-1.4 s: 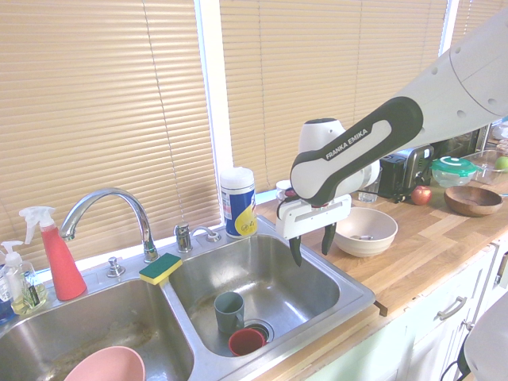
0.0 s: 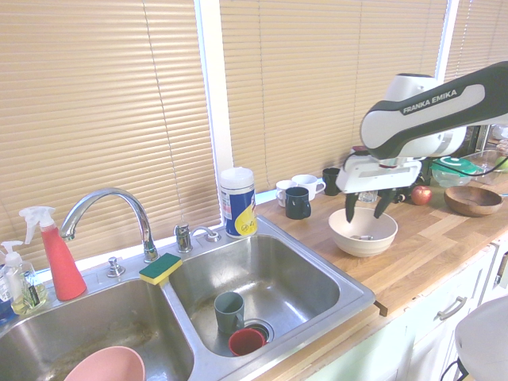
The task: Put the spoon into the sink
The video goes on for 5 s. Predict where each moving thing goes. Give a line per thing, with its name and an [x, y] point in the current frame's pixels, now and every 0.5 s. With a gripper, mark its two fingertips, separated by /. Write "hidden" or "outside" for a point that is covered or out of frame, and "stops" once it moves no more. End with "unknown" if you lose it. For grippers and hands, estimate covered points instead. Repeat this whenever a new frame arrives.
metal spoon: [367, 240] [367, 240] [367, 240] [367, 240] [367, 240] [369, 236] [370, 224] [371, 204] [337, 203] [304, 233] [295, 255]
white robot gripper with black fingers: [349, 222]/[376, 217] [355, 236]/[380, 235] [353, 242]/[379, 242] [356, 242]/[377, 242] [362, 243]/[373, 243] [370, 240]/[376, 240] [372, 229]/[378, 228] [370, 212]/[375, 209] [338, 213]/[341, 210] [308, 242]/[311, 239] [300, 263]/[303, 260]

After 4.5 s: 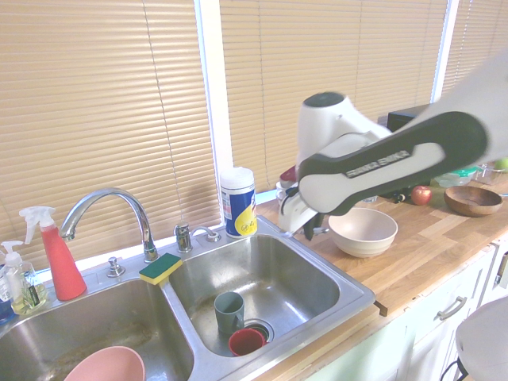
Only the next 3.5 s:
metal spoon: [305, 232] [296, 254] [287, 276] [278, 296] [265, 299] [260, 299] [260, 302] [265, 312]
white robot gripper with black fingers: [309, 240]/[312, 237] [300, 261]/[304, 258] [292, 282]/[295, 279] [283, 302]/[286, 299] [269, 305]/[272, 302] [264, 306]/[267, 302] [264, 306]/[268, 302] [264, 307]/[273, 296]

